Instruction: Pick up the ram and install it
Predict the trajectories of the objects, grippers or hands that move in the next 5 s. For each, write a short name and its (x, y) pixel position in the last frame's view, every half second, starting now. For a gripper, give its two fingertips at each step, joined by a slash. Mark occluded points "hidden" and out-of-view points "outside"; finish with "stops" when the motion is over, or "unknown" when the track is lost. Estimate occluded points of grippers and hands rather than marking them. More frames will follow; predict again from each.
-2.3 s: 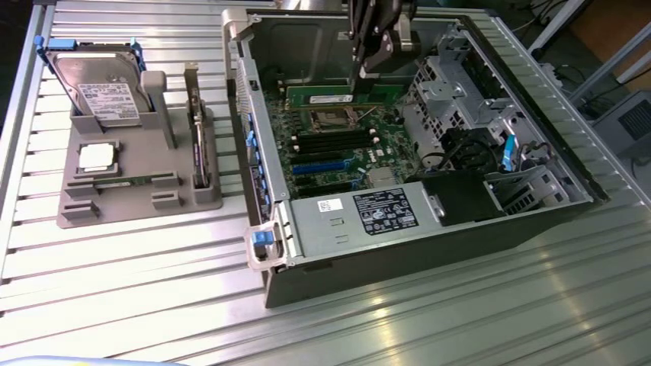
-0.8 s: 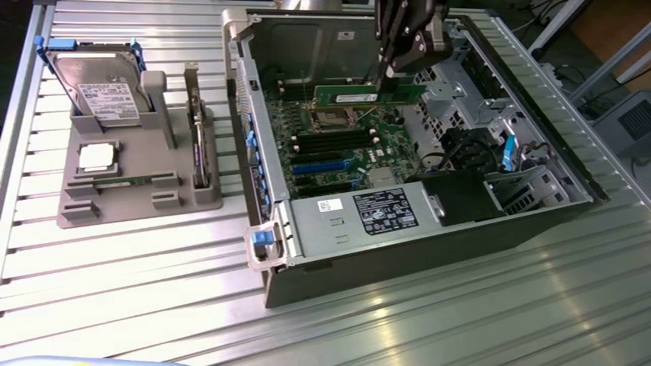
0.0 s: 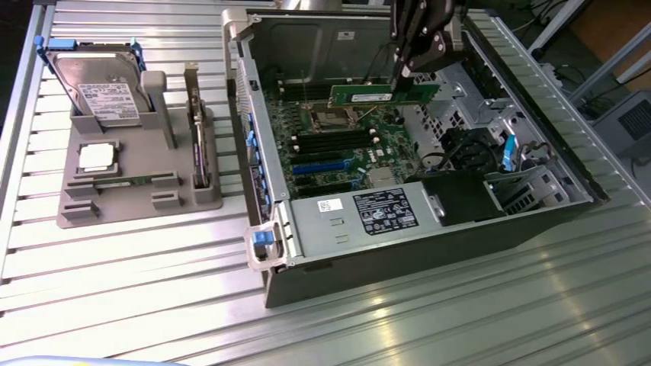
green RAM stick: (384, 95) (385, 89) (387, 83) (389, 78) (391, 72) (390, 67) (389, 63) (389, 63) (387, 58) (383, 53) (378, 51)
gripper: (354, 148)/(354, 149) (368, 148)/(368, 149) (376, 144)/(377, 145) (378, 137)/(378, 138) (376, 129)/(377, 130) (376, 123)/(376, 124) (375, 120)/(376, 121) (375, 120)/(376, 121) (375, 120)/(376, 121) (373, 111)/(373, 112) (363, 110)/(363, 111)

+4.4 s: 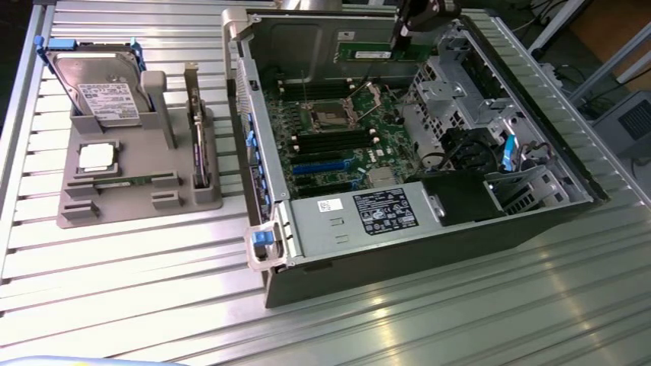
green RAM stick: (384, 53) (379, 52) (378, 52) (380, 54) (379, 57) (376, 62) (375, 64) (374, 66) (373, 68) stops
gripper: (374, 113)/(374, 114) (363, 110)/(364, 111) (366, 110)/(366, 111) (370, 112)/(370, 113) (369, 117)/(369, 118) (368, 120)/(368, 121) (368, 123)/(368, 124) (367, 126)/(367, 127) (367, 128)/(367, 129) stops

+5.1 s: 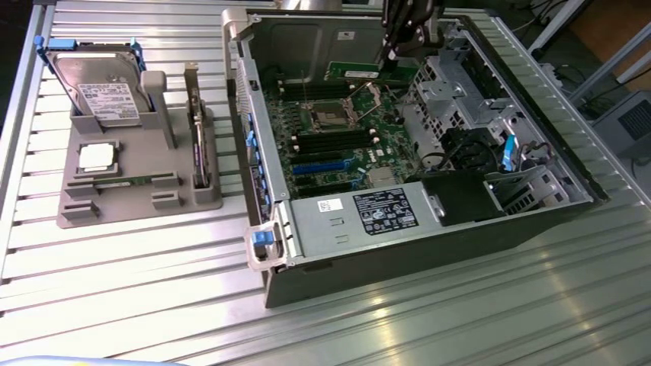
green RAM stick: (370, 72) (370, 74) (369, 76) (369, 77) (369, 79) (368, 80) (367, 81) (367, 83) (367, 85) stops
gripper: (366, 132)/(366, 133) (366, 134)/(366, 135) (365, 135)/(365, 136) (365, 137)/(365, 138) (365, 138)/(365, 139) (364, 140)/(364, 141) (364, 141)/(364, 142) (364, 143)/(364, 144) (363, 145)/(364, 146) stops

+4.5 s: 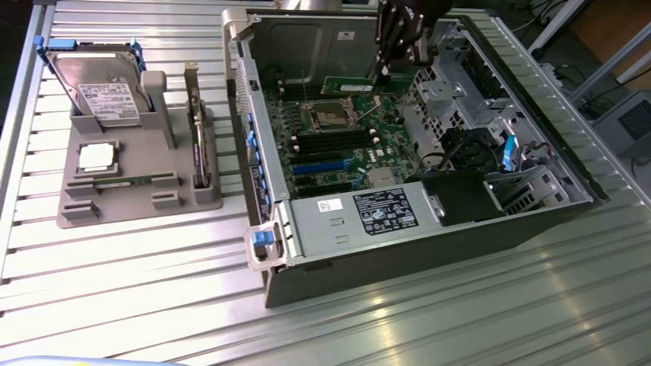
green RAM stick: (366, 86) (366, 88) (365, 89) (364, 90) (364, 93) (363, 94) (362, 96) stops
gripper: (363, 146)/(363, 147) (363, 148)/(363, 149) (362, 149)/(363, 151) (362, 151)/(362, 152) (362, 153)/(362, 154) (362, 154)/(362, 155) (361, 156)/(361, 157) (361, 158)/(361, 159) stops

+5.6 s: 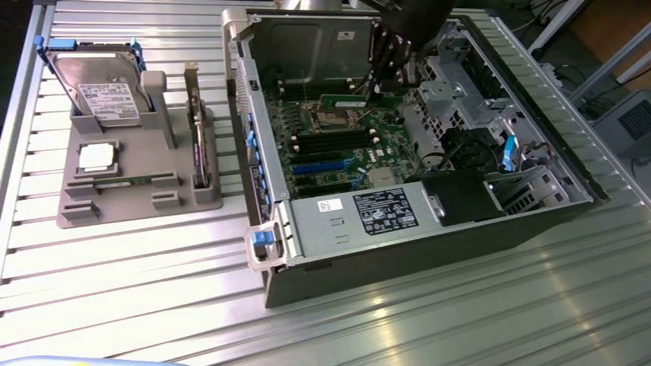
green RAM stick: (360, 103) (359, 104) (359, 105) (359, 106) (358, 107) (358, 109) (357, 111) (355, 113) (354, 115) (353, 118) (352, 120)
gripper: (360, 163)/(360, 164) (360, 164)/(360, 165) (359, 166)/(359, 167) (359, 167)/(359, 168) (359, 168)/(359, 169) (358, 169)/(358, 170) (356, 170)/(356, 171) (355, 171)/(355, 172) (355, 173)/(355, 174) (354, 176)/(354, 177) (354, 178)/(354, 179)

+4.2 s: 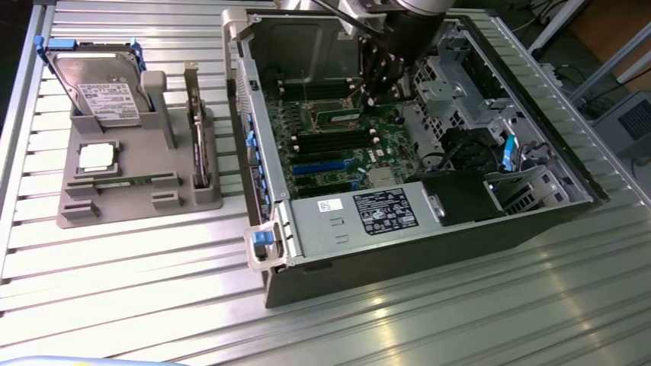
green RAM stick: (354, 116) (353, 119) (352, 121) (351, 124) (350, 127) (349, 129) (348, 132) (344, 134) stops
gripper: (354, 174)/(355, 175) (354, 177)/(354, 178) (354, 179)/(354, 180) (353, 184)/(353, 185) (352, 187)/(353, 188) (352, 191)/(352, 192) (350, 194)/(350, 195) (348, 195)/(348, 196) stops

